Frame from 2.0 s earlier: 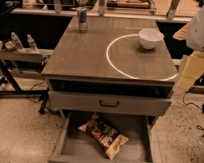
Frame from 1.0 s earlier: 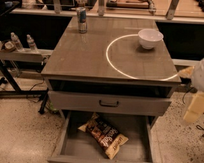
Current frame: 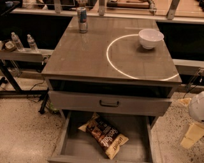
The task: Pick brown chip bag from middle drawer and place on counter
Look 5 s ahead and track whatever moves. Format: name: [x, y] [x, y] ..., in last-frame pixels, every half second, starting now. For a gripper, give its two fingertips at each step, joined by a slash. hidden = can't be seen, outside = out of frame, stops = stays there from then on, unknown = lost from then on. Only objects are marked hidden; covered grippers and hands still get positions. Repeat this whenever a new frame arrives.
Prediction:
robot gripper: [181, 146]/[178, 101] [161, 153]/[163, 113] [149, 155]/[155, 120] [142, 155]/[150, 123] [134, 154]/[145, 127] [125, 150]/[138, 128] [118, 149]/[132, 129] [111, 151]/[127, 130] [104, 151]/[121, 130] [98, 149]/[117, 128] [99, 145]/[113, 130]

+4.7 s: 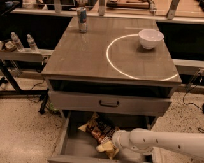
brown chip bag: [104, 135] [103, 135] [103, 135] [111, 135] [118, 136] [131, 140] [137, 141] [145, 135] [157, 127] [159, 126] [163, 121]
robot gripper: [97, 149]/[115, 128] [100, 144]/[111, 131] [103, 138]/[107, 134] [112, 138]/[115, 134] [120, 138]/[124, 134] [134, 142]/[137, 138] [140, 144]/[143, 139] [148, 136]/[152, 131] [164, 126]/[167, 121] [166, 126]/[169, 120] [170, 121]/[171, 115]

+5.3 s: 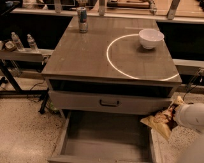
brown chip bag: [165, 118] [176, 107] [186, 96] [194, 86] [201, 76] [202, 64] [199, 57] [194, 54] [190, 48] [186, 40] [176, 31]
robot gripper: [172, 117]/[171, 111] [182, 105]/[181, 98] [192, 92]/[191, 86] outside outside outside outside outside outside outside [193, 25]/[192, 18]

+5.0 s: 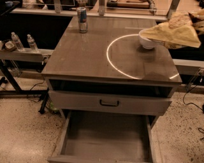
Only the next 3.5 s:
brown chip bag: [176, 31] [156, 29] [135, 30] [117, 34] [102, 37] [98, 42] [95, 47] [94, 47]
robot gripper: [193, 25]/[192, 18] [169, 23]/[167, 16] [147, 25]/[144, 18] [127, 28]/[124, 21] [111, 31]/[108, 25] [110, 39]/[103, 14] [109, 47]/[99, 3] [115, 49]/[113, 1]

